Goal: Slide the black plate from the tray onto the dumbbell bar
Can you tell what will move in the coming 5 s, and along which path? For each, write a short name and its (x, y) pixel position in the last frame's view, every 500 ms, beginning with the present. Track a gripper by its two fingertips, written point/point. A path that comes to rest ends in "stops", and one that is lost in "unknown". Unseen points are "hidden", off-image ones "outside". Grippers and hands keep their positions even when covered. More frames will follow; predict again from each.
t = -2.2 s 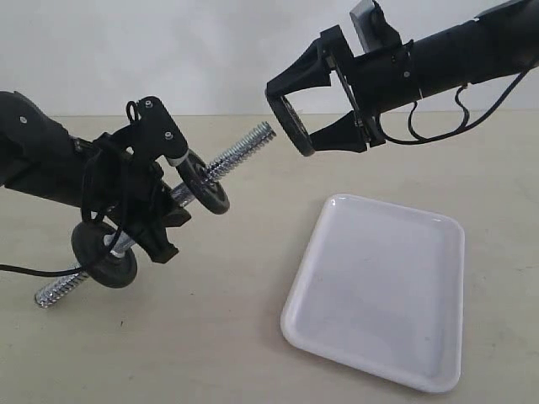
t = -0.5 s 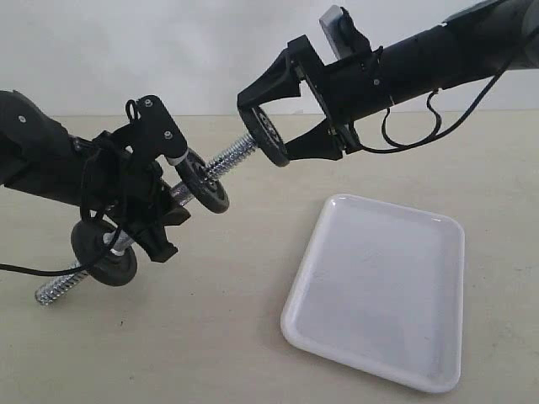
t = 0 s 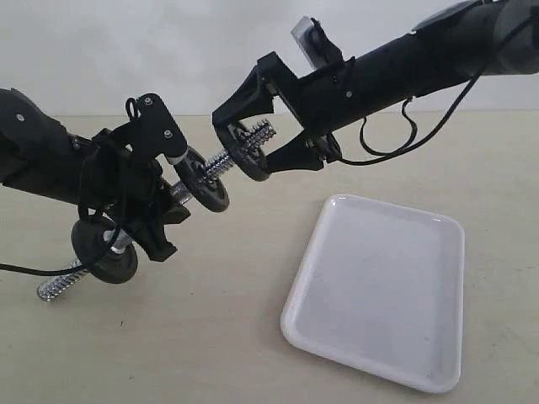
black weight plate: (242, 151) (232, 167) (232, 169) (231, 170) (214, 181) (213, 185) (208, 177) (200, 169) (198, 195) (208, 197) (209, 198)
chrome dumbbell bar with plates: (155, 214) (157, 217) (157, 217) (157, 217) (153, 223) (152, 229) (151, 228) (150, 229) (154, 255) (171, 253) (178, 255)
robot's left gripper: (178, 200)/(187, 217) (180, 203)/(188, 220) (180, 203)/(188, 220) (180, 203)/(188, 220) (176, 205)/(185, 221) (178, 210)/(187, 226) (176, 208)/(187, 223) (173, 207)/(188, 218) (176, 245)/(192, 250) (192, 232)/(209, 234) (194, 238)/(211, 237)
robot's right gripper: (212, 122)/(254, 165) (198, 145)/(244, 181) (198, 146)/(244, 181) (199, 146)/(246, 184) (177, 135)/(231, 187) (176, 134)/(230, 187) (211, 172)/(212, 172) (282, 192)/(282, 192) (315, 209)/(315, 209) (328, 178)/(328, 178) (342, 162)/(342, 162)

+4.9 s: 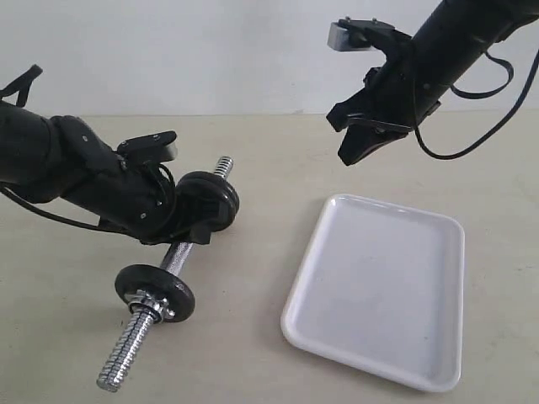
black weight plate: (210, 199) (208, 196) (224, 190) (240, 186) (256, 189) (265, 190) (274, 191) (278, 192) stops
chrome dumbbell bar with plates: (177, 255) (181, 255) (197, 247) (213, 240) (227, 242) (235, 245) (244, 247) stops
robot's left gripper: (194, 237)/(211, 237) (196, 236)/(214, 234) (198, 236)/(215, 234) (223, 226)/(239, 225) (240, 230)/(257, 229) (252, 235)/(268, 234) (260, 237)/(277, 237) (261, 237)/(278, 237) (261, 236)/(278, 237) (257, 219)/(284, 219) (255, 219)/(286, 220)
robot's right gripper: (341, 162)/(341, 162) (345, 151)/(345, 151) (347, 141)/(347, 141) stops

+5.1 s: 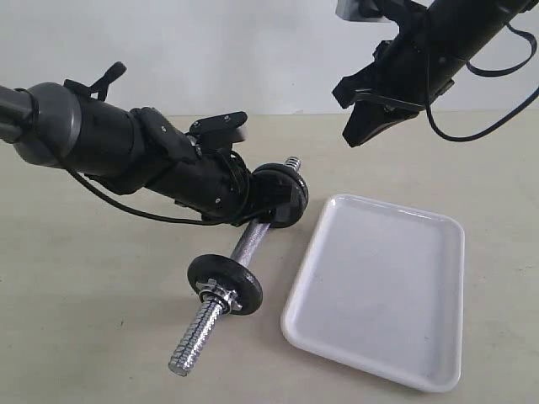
robot's left gripper: (252, 218)/(290, 221) (247, 219)/(297, 224) (248, 201)/(300, 209) (224, 105)/(279, 126) (112, 16)/(123, 23) outside outside outside outside outside outside
robot's right gripper: (347, 142)/(347, 142) (347, 142)/(347, 142) (347, 143)/(347, 143) (357, 135)/(357, 135) (379, 71)/(379, 71) outside outside outside outside outside outside

